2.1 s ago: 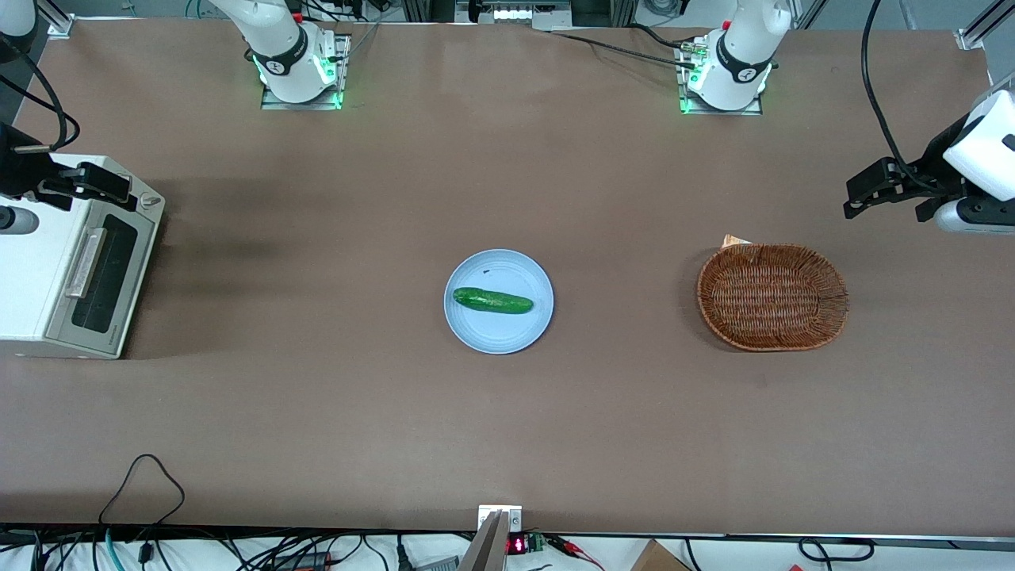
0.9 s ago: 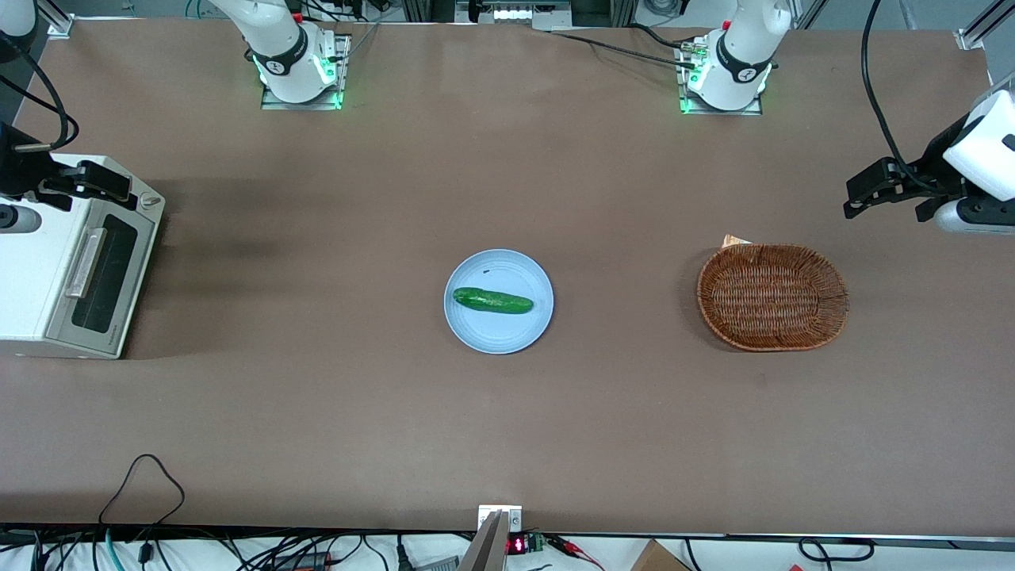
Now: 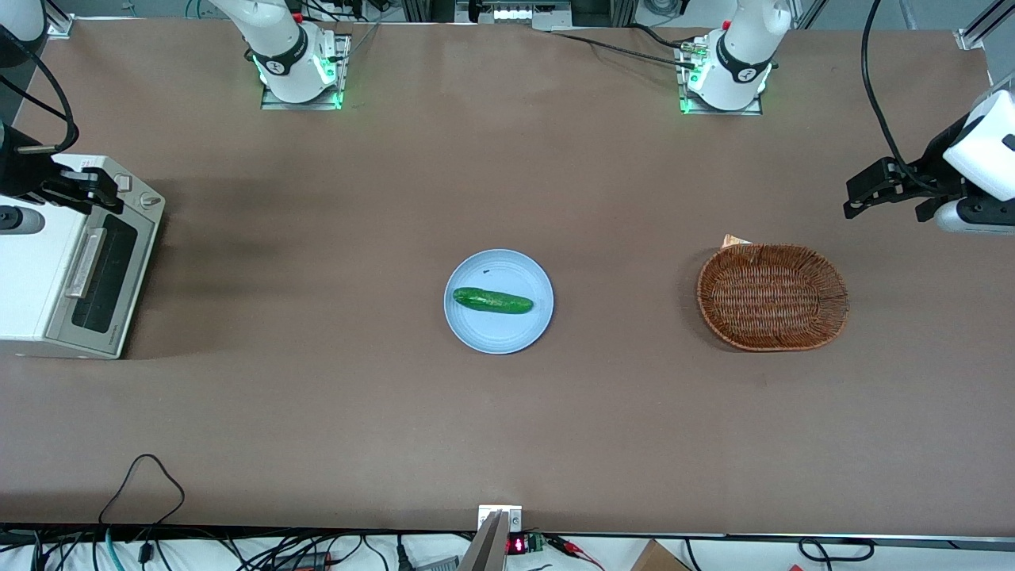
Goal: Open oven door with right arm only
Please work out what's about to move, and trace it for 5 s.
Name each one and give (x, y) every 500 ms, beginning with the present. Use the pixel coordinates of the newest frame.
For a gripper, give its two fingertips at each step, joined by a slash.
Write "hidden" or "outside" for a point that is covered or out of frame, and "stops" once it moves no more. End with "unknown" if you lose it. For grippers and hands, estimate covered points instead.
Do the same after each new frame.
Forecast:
toaster oven door: (101, 278) (101, 278) (101, 278) (101, 278) (101, 278) (101, 278) (101, 278) (103, 278) (106, 278) (118, 278) (126, 278)
gripper: (90, 209)/(121, 208) (107, 209)/(107, 209) (90, 211)/(91, 211) (78, 236)/(78, 236) (92, 256)/(92, 257) (91, 265)/(91, 266) (84, 269)/(84, 269) (84, 269)/(85, 270) (96, 271)/(97, 271) (121, 275)/(121, 275) (137, 281)/(137, 281)

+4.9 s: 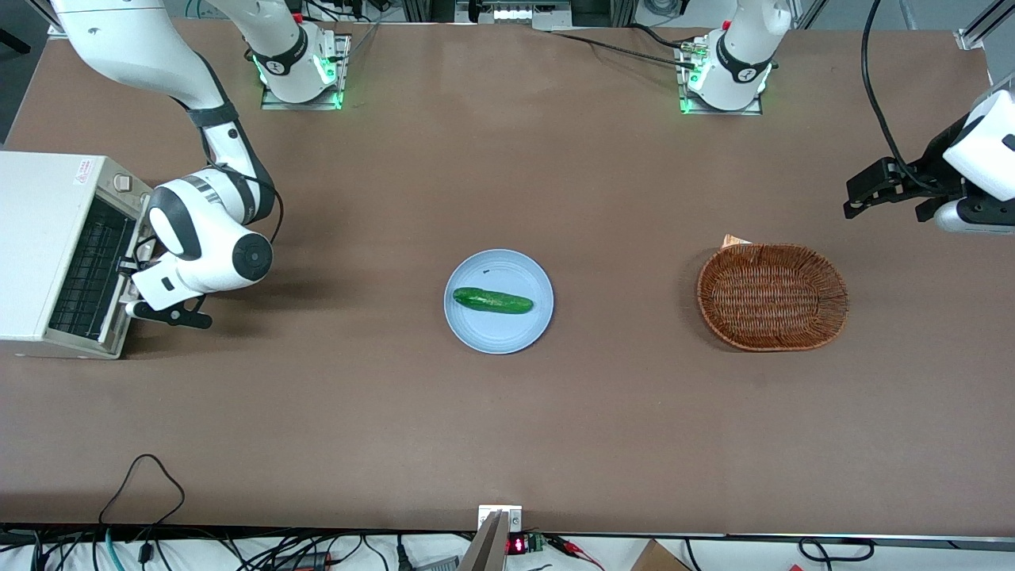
toaster oven door: (125, 278) (133, 279) (144, 281) (155, 284) (164, 287) stops
gripper: (136, 280)/(136, 280) (151, 286)/(151, 286) (174, 292)/(175, 292) (189, 297)/(190, 297) (204, 301)/(204, 301) (211, 301)/(211, 301) (212, 301)/(213, 301) (222, 299)/(222, 299) (214, 289)/(215, 289) (191, 270)/(209, 272) (156, 243)/(209, 246)

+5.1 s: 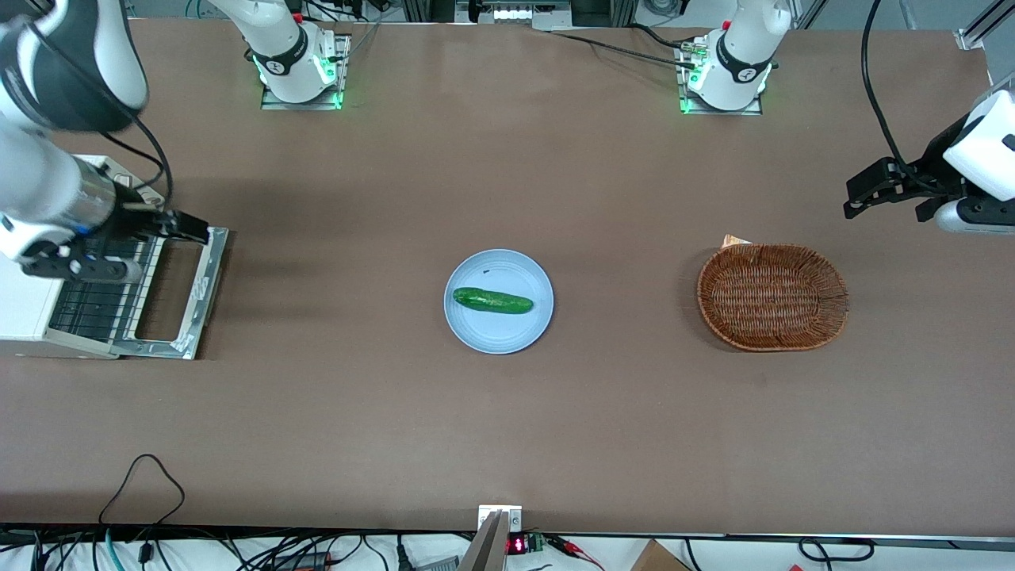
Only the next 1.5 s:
gripper: (147, 234)/(202, 237) (115, 194)/(174, 196) (107, 192)/(168, 192) (97, 192)/(159, 190)

